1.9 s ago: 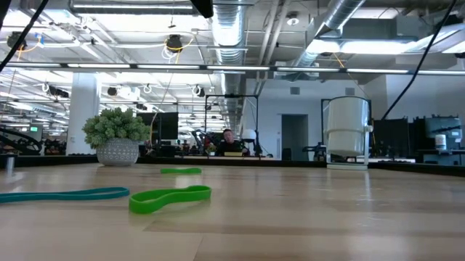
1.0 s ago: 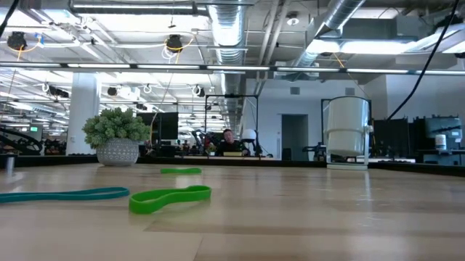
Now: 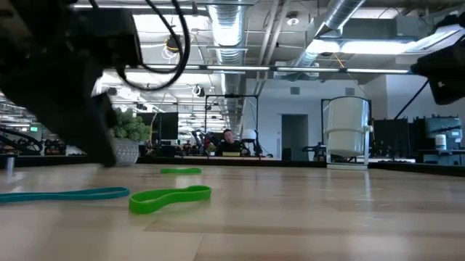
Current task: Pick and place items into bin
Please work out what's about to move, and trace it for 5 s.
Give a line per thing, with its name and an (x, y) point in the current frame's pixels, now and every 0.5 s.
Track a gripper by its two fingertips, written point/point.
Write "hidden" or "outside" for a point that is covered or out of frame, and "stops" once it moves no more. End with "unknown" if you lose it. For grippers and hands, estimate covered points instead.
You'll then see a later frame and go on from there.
teal rubber band: (61, 195) (61, 195) (62, 195) (64, 196) (68, 196) (138, 170) (287, 110) (316, 104) (302, 108) (278, 109) (288, 108)
robot's left gripper: (115, 162)/(112, 159) (105, 189)/(103, 187) (115, 186)/(114, 185) (129, 220)/(128, 222) (114, 202)/(112, 205) (216, 129)/(216, 129) (309, 46)/(309, 46) (316, 47)/(316, 47) (310, 53)/(310, 53) (296, 63)/(296, 63) (299, 61)/(299, 61)
robot's right gripper: (419, 62)/(413, 67) (391, 80)/(389, 84) (383, 85)/(382, 90) (383, 86)/(382, 90) (384, 86)/(383, 90) (387, 86)/(385, 91) (405, 71)/(400, 78) (350, 84)/(349, 89) (309, 70)/(309, 74) (315, 58)/(314, 63) (306, 74)/(306, 78)

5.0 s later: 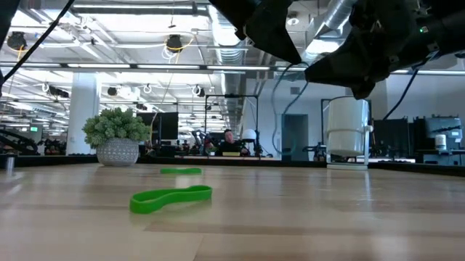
teal rubber band: (288, 108) (288, 107) (288, 108) (314, 114) hidden hidden hidden hidden hidden hidden hidden
robot's left gripper: (299, 61)/(299, 61) (303, 57)/(303, 57) (303, 58)/(303, 58) (316, 52)/(318, 52) (282, 75)/(286, 78) (274, 81)/(279, 84) (274, 83)/(278, 85) (274, 83)/(278, 86) (274, 83)/(279, 85) (244, 110)/(246, 111) (186, 149)/(185, 147)
robot's right gripper: (306, 74)/(306, 78) (307, 78)/(307, 78) (317, 76)/(317, 76) (320, 74)/(320, 74) outside outside outside outside outside outside outside

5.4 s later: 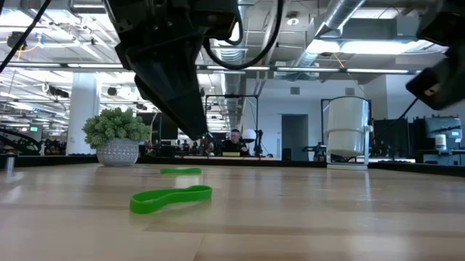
green rubber band: (171, 199) (171, 199) (189, 182) (213, 161) (236, 140) (249, 144) (259, 153) (295, 145) (373, 117) hidden hidden
robot's left gripper: (202, 140)/(205, 136) (199, 198)/(202, 202) (243, 162)/(243, 163) (268, 128)/(268, 128) (264, 130)/(264, 130) (265, 130)/(265, 130) (268, 129)/(268, 129) (267, 128)/(269, 131) (254, 133)/(257, 138) stops
robot's right gripper: (447, 104)/(445, 105) (381, 90)/(380, 91) (341, 109)/(340, 109) (308, 146)/(306, 149) (268, 130)/(267, 136) (269, 143)/(269, 147) (269, 144)/(268, 145) (275, 155)/(275, 155) (370, 113)/(370, 113) outside outside

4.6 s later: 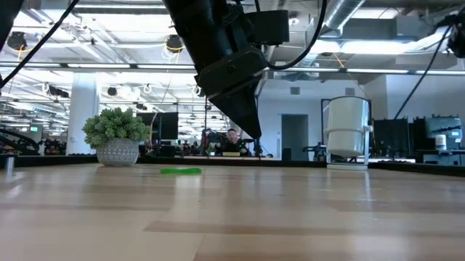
green rubber band: (181, 171) (181, 171) (181, 171) (181, 171) (181, 171) (181, 171) (181, 171) (181, 171) (185, 171) (206, 170) (227, 168)
robot's left gripper: (255, 131)/(258, 136) (255, 131)/(258, 137) (255, 132)/(257, 138) (208, 139)/(207, 147) (203, 135)/(203, 143) (199, 119)/(200, 124) (192, 162)/(193, 165) (187, 167)/(189, 171) (181, 177)/(184, 182) (194, 179)/(199, 182) (238, 165)/(238, 165)
robot's right gripper: outside outside outside outside outside outside outside (360, 97)/(359, 98) (350, 128)/(350, 127) (343, 114)/(343, 114) (339, 108)/(339, 109)

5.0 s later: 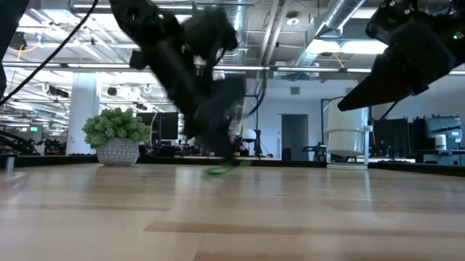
green rubber band: (227, 168) (248, 147) (269, 127) (286, 110) (286, 111) (286, 111) (287, 109) (286, 109) (284, 109) (284, 106) (283, 104)
robot's left gripper: (238, 165)/(238, 165) (296, 99)/(296, 99) (292, 103)/(292, 103) (298, 95)/(298, 95) (299, 95)/(299, 95) (296, 97)/(296, 97) (296, 98)/(296, 98) (297, 97)/(297, 97) (297, 96)/(298, 96) (296, 98)/(296, 98) (293, 101)/(295, 100)
robot's right gripper: (339, 108)/(339, 109) (322, 100)/(320, 101) (305, 95)/(304, 96) (300, 95)/(300, 97) (300, 98)/(300, 98) (310, 115)/(309, 115) (314, 112)/(312, 111) (304, 104)/(304, 103) (299, 106)/(298, 107) stops

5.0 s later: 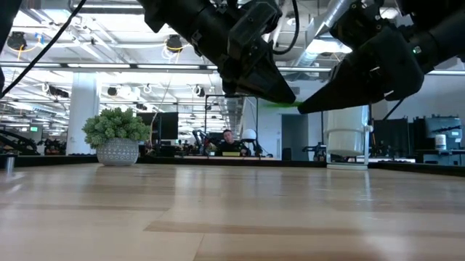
robot's left gripper: (293, 101)/(295, 100) (272, 121)/(278, 119) (264, 127)/(270, 126) (264, 127)/(270, 127) (264, 127)/(270, 127) (262, 130)/(267, 129) (260, 131)/(266, 130) (225, 146)/(226, 149) (173, 55)/(172, 57) (118, 24)/(119, 22) outside
robot's right gripper: (300, 110)/(300, 110) (345, 115)/(345, 115) outside outside outside outside outside outside (461, 29)/(445, 39) outside outside

